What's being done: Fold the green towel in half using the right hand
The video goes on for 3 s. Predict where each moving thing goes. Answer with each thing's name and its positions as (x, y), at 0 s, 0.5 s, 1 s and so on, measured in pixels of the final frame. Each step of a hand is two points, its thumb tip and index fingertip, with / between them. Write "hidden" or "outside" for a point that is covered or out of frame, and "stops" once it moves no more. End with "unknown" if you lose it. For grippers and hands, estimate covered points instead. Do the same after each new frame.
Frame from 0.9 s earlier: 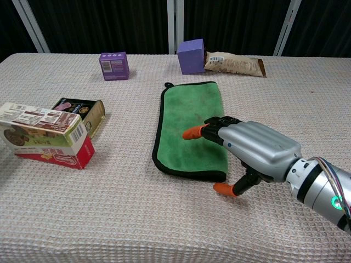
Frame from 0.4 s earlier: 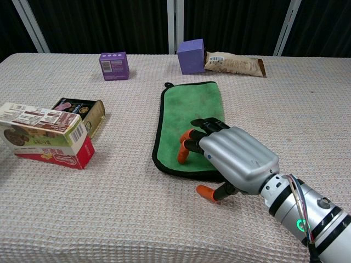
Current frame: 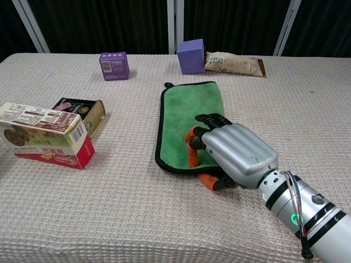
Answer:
green towel: (191, 129) (196, 137) (202, 130) (200, 121) (197, 116) stops
right robot hand: (197, 174)/(192, 166) (210, 176)/(202, 171) (218, 130)/(212, 123) (205, 102)/(198, 95) (201, 98)/(193, 92) (203, 101)/(185, 69) (242, 99)/(220, 49)

